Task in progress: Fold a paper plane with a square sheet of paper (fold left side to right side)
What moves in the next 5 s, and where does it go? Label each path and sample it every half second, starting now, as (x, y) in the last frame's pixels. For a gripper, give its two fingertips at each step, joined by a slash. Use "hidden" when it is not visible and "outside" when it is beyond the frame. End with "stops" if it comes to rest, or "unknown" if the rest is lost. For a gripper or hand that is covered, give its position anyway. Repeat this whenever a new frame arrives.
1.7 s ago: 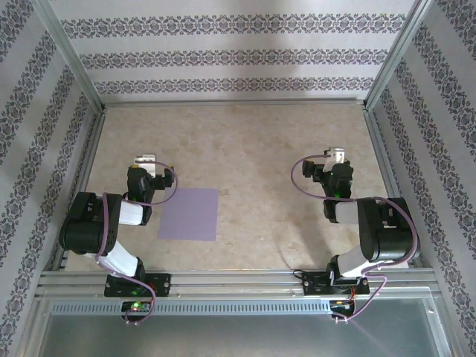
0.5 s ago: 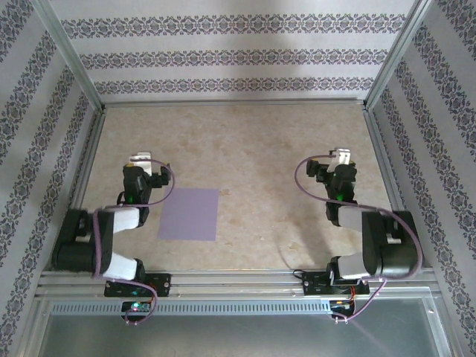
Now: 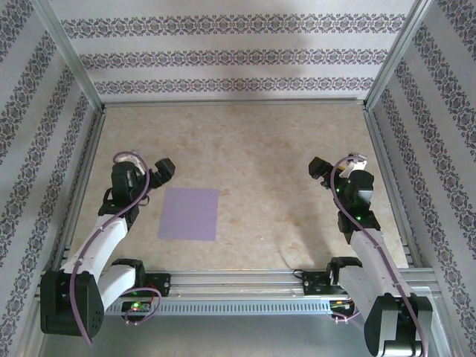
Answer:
purple square paper sheet: (189, 213) (194, 212) (199, 210) (226, 203) (239, 199) (239, 199) (239, 199) (240, 198) (240, 197) stops
robot's left gripper: (151, 172)/(170, 162) (189, 211)/(208, 200) (198, 217)/(218, 206) (230, 207)/(251, 198) (242, 202)/(262, 192) (211, 198)/(229, 189) (219, 213)/(232, 207) (220, 213)/(233, 206) (220, 212)/(234, 206) (221, 211)/(234, 205) (218, 208)/(232, 201)
robot's right gripper: (316, 158)/(336, 167) (299, 167)/(317, 177) (301, 171)/(322, 181) (302, 171)/(323, 182) (300, 175)/(322, 185) (261, 173)/(286, 173) (248, 177)/(272, 174) (244, 183)/(267, 179) (241, 188)/(263, 183) (242, 193)/(256, 189) (246, 196)/(252, 194)

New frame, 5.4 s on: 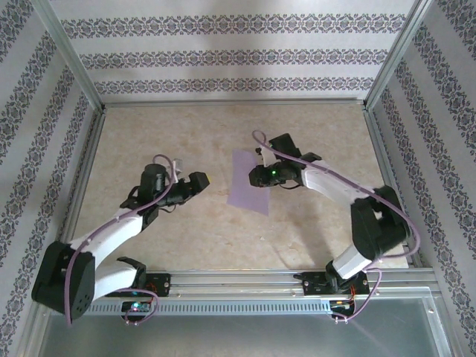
purple square paper sheet: (250, 182) (255, 167) (232, 174) (231, 172) (228, 198) (229, 204) (231, 205) (237, 204) (240, 204) stops
robot's left gripper: (198, 189)/(211, 181) (206, 165)/(212, 168) (213, 164)/(214, 169) (214, 168)/(214, 168) (216, 190)/(216, 190) (215, 197)/(216, 197) (213, 198)/(218, 196) (225, 196)/(231, 193) (232, 200)/(237, 198) stops
robot's right gripper: (250, 181)/(255, 181) (252, 169)/(254, 168) (237, 177)/(237, 175) (247, 164)/(257, 160) (266, 181)/(275, 183) (254, 197)/(256, 198) (251, 201)/(253, 201) (250, 200)/(253, 201) (247, 198)/(252, 200) (252, 185)/(262, 188) (241, 195)/(249, 199)

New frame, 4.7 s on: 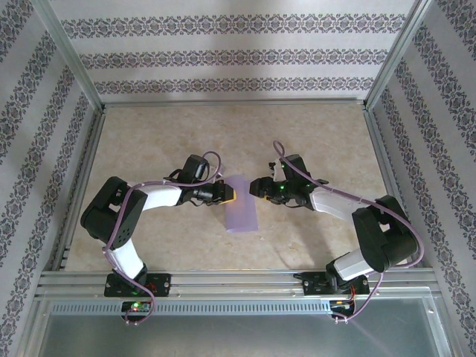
robot's left gripper: (234, 198)/(236, 198) (235, 198)/(236, 197) (234, 198)/(236, 197) (220, 185)/(231, 183) (209, 193)/(221, 190) (216, 204)/(229, 200) (226, 204)/(237, 201) stops
robot's right gripper: (249, 191)/(258, 195) (239, 197)/(245, 201) (241, 199)/(241, 199) (242, 199)/(243, 199) (246, 200)/(246, 200) (248, 201)/(248, 202) (249, 204)/(250, 204) (250, 204)/(250, 204) (252, 200)/(260, 203) (264, 194)/(279, 198) (264, 194)/(281, 198)

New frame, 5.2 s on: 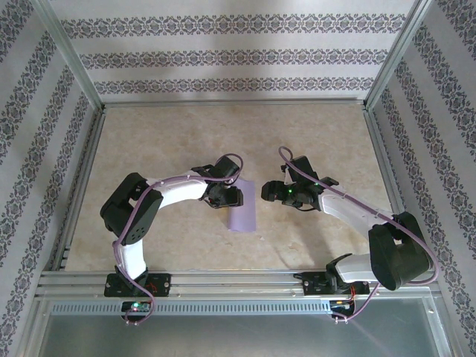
robot's left gripper: (228, 205)/(239, 204) (228, 205)/(240, 204) (228, 205)/(241, 204) (228, 205)/(241, 204) (228, 206)/(241, 204) (228, 206)/(241, 204) (228, 206)/(241, 204) (224, 204)/(240, 202) (234, 193)/(238, 193) (239, 205)/(239, 205) (234, 209)/(234, 209)
robot's right gripper: (264, 194)/(281, 198) (264, 195)/(281, 199) (264, 195)/(281, 199) (262, 194)/(279, 198) (258, 198)/(261, 200) (249, 205)/(249, 205) stops

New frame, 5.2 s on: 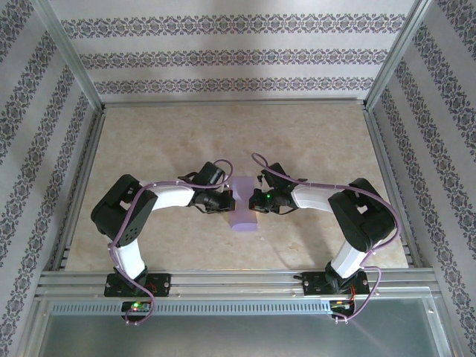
robot's left gripper: (233, 209)/(234, 209) (224, 208)/(224, 208) (237, 203)/(237, 203) (238, 208)/(238, 208) (237, 208)/(238, 208) (237, 208)/(238, 208) (237, 208)/(238, 208) (234, 217)/(234, 217) (227, 233)/(227, 233) (226, 220)/(226, 220) (234, 215)/(234, 215)
robot's right gripper: (251, 208)/(251, 208) (251, 208)/(251, 208) (251, 208)/(251, 208) (251, 208)/(251, 208) (252, 207)/(252, 207) (241, 197)/(242, 197) stops

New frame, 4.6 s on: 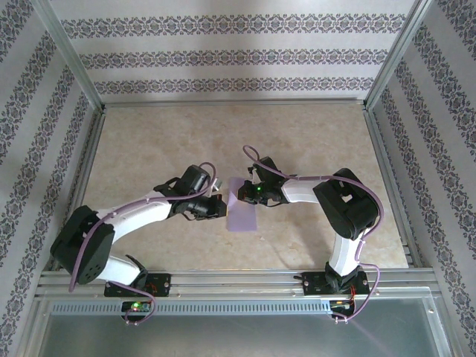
robot's left gripper: (227, 214)/(227, 214) (234, 215)/(235, 215) (235, 216)/(235, 216) (234, 216)/(235, 216) (234, 216)/(235, 216) (238, 210)/(239, 209) (237, 207)/(237, 207) (232, 196)/(232, 195) (231, 188)/(231, 188) (226, 177)/(227, 177) (216, 171)/(216, 171)
robot's right gripper: (239, 198)/(239, 198) (238, 197)/(238, 198) (237, 196)/(240, 197) (248, 195)/(249, 195) (243, 219)/(243, 219) (243, 219)/(243, 219) (244, 218)/(244, 218) stops

